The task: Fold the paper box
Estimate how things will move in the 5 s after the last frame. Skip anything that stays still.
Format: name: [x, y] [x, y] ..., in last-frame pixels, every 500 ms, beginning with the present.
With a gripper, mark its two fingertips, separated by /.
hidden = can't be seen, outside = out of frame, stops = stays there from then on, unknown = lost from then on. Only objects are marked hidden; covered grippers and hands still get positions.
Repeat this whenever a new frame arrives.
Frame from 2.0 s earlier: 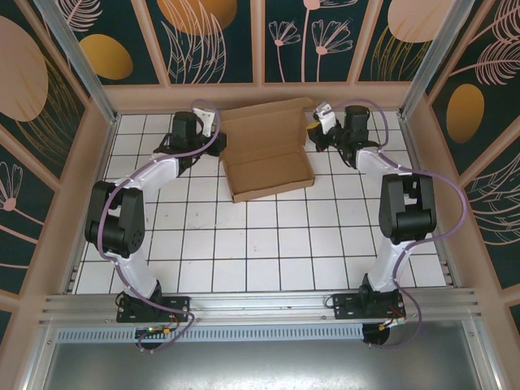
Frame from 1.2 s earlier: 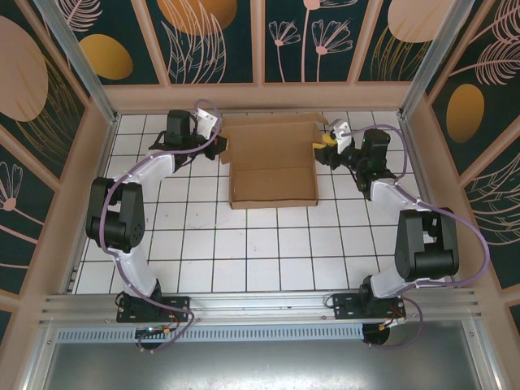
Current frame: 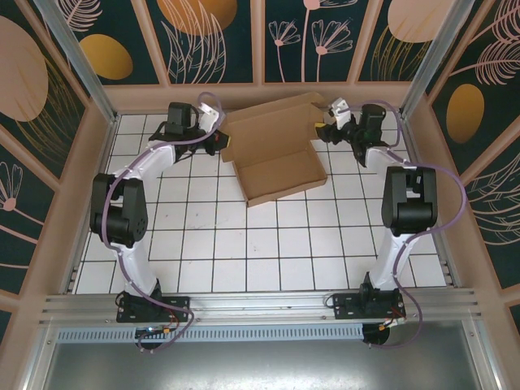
brown cardboard box: [273, 149] [273, 149] [269, 153] [267, 155] [263, 156] [257, 157] [255, 160] [255, 166] [255, 173] [253, 183] [250, 185]
robot's left gripper: [229, 138]/[229, 138] [229, 139]/[229, 139] [224, 139]/[229, 142] [220, 140]/[221, 141] [214, 143]/[214, 143] [215, 146]/[215, 146] [211, 147]/[211, 147] [212, 148]/[212, 148] [212, 155]/[212, 155] [211, 163]/[212, 163] [211, 171]/[213, 170]
robot's right gripper: [317, 124]/[328, 114] [316, 114]/[324, 104] [312, 118]/[312, 118] [311, 127]/[311, 127] [299, 124]/[299, 124] [301, 134]/[301, 134] [296, 138]/[296, 138] [296, 143]/[296, 143] [298, 151]/[298, 151] [297, 164]/[297, 164] [294, 167]/[294, 167]

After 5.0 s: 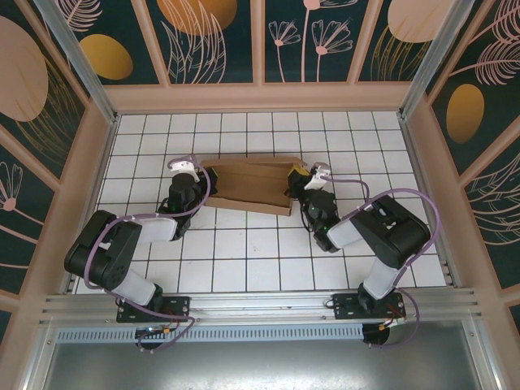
brown cardboard box: [250, 185] [248, 178] [248, 184] [249, 189] [254, 188] [257, 188] [263, 188] [269, 187] [272, 189] [274, 189] [269, 189]
robot's left gripper: [211, 171]/[213, 170] [207, 171]/[208, 171] [207, 174]/[207, 173] [208, 181]/[208, 180] [212, 182]/[213, 182] [215, 182]/[216, 182] [217, 192]/[225, 191] [203, 207]/[214, 203] [202, 176]/[213, 173] [234, 157]/[242, 156] [253, 177]/[254, 176]
robot's right gripper: [294, 167]/[294, 167] [286, 159]/[286, 159] [287, 168]/[287, 168] [281, 194]/[288, 193] [316, 186]/[324, 186] [297, 153]/[304, 153] [274, 179]/[276, 179] [280, 180]/[283, 180] [283, 182]/[288, 182] [304, 169]/[304, 169] [304, 184]/[314, 185]

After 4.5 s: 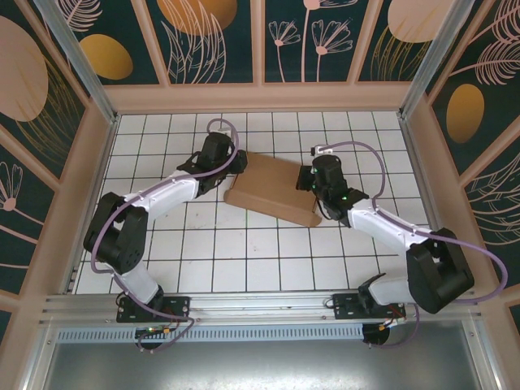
brown cardboard box: [274, 189] [269, 189] [264, 188] [260, 187] [256, 186] [253, 186] [253, 188] stops
robot's left gripper: [234, 157]/[242, 156] [253, 177]/[254, 176] [241, 179]/[242, 178] [222, 171]/[226, 170] [208, 170]/[212, 169] [205, 173]/[209, 172] [216, 183]/[222, 181] [229, 202]/[240, 199] [219, 163]/[230, 158] [214, 198]/[227, 188] [216, 213]/[229, 201]
robot's right gripper: [304, 169]/[304, 169] [304, 184]/[314, 185] [286, 188]/[296, 188] [254, 203]/[272, 190] [246, 215]/[259, 191] [252, 207]/[258, 195] [253, 199]/[266, 183] [272, 166]/[292, 160] [283, 171]/[304, 170] [270, 168]/[289, 163] [264, 166]/[280, 161]

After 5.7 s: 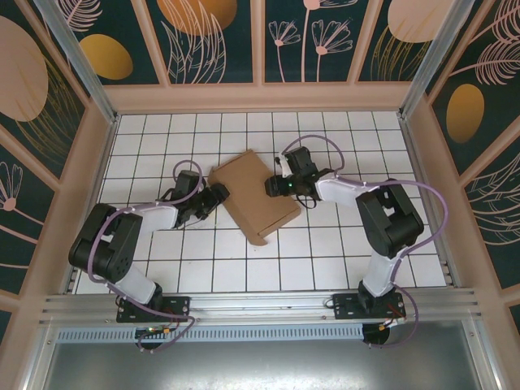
brown cardboard box: [254, 197] [254, 200] [254, 200] [258, 200] [261, 199] [264, 198] [267, 197] [257, 195] [238, 191] [223, 188] [221, 188]
robot's left gripper: [215, 206]/[227, 194] [214, 200]/[227, 189] [220, 199]/[232, 190] [228, 200]/[238, 191] [232, 202]/[242, 191] [234, 202]/[245, 191] [252, 193]/[257, 185] [246, 187]/[250, 181] [229, 181]/[234, 174] [215, 190]/[220, 182] [214, 189]/[219, 181]
robot's right gripper: [268, 188]/[282, 185] [269, 182]/[286, 180] [269, 185]/[278, 185] [277, 184]/[282, 186] [284, 183]/[286, 185] [287, 183]/[289, 185] [288, 182]/[290, 185] [290, 178]/[300, 186] [259, 184]/[274, 172] [234, 217]/[245, 192] [226, 220]/[237, 195]

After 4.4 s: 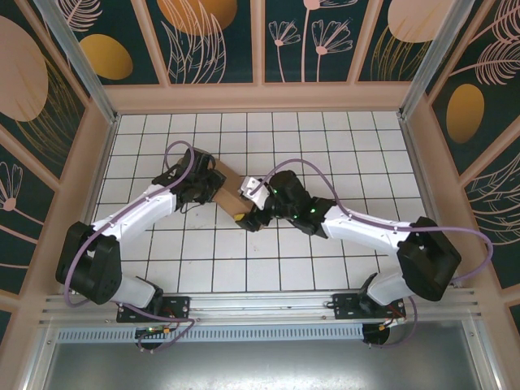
brown cardboard box: [223, 188] [222, 188] [220, 187] [224, 181] [236, 180] [236, 187] [237, 190] [238, 190] [240, 189] [245, 191] [244, 190]
robot's left gripper: [216, 189]/[222, 181] [214, 189]/[220, 181] [212, 188]/[217, 180] [212, 189]/[220, 175] [209, 173]/[221, 159] [212, 153]/[225, 147] [216, 166]/[228, 158] [214, 161]/[225, 153] [211, 158]/[220, 148] [218, 163]/[223, 149] [218, 163]/[223, 148]
robot's right gripper: [237, 216]/[248, 192] [226, 221]/[238, 195] [230, 214]/[242, 192] [239, 202]/[244, 190] [252, 194]/[256, 182] [256, 197]/[258, 185] [258, 197]/[260, 186] [255, 191]/[261, 174] [274, 161]/[284, 151] [269, 178]/[284, 162] [263, 193]/[284, 171]

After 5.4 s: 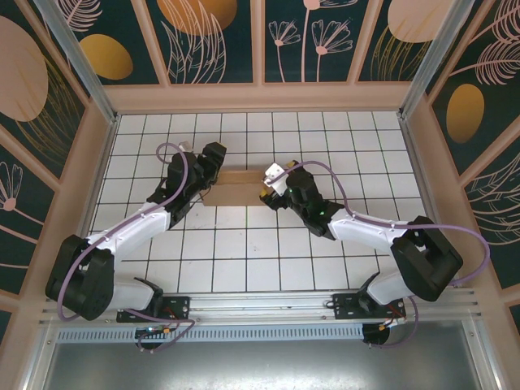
brown cardboard box: [244, 188] [242, 188] [240, 188] [240, 188] [241, 188] [247, 181] [253, 173] [260, 167] stops
robot's left gripper: [220, 163]/[224, 149] [216, 164]/[228, 147] [206, 140]/[225, 135] [165, 149]/[188, 144] [176, 176]/[196, 166] [197, 176]/[206, 166] [209, 165]/[215, 154] [213, 157]/[222, 144] [206, 157]/[219, 142] [184, 155]/[202, 141] [169, 136]/[194, 141]
robot's right gripper: [267, 188]/[288, 167] [271, 184]/[293, 162] [272, 171]/[288, 151] [279, 167]/[297, 148] [280, 163]/[296, 163] [275, 165]/[288, 167] [286, 150]/[298, 154] [290, 142]/[304, 149] [292, 142]/[308, 150] [305, 138]/[323, 146] [329, 121]/[348, 117]

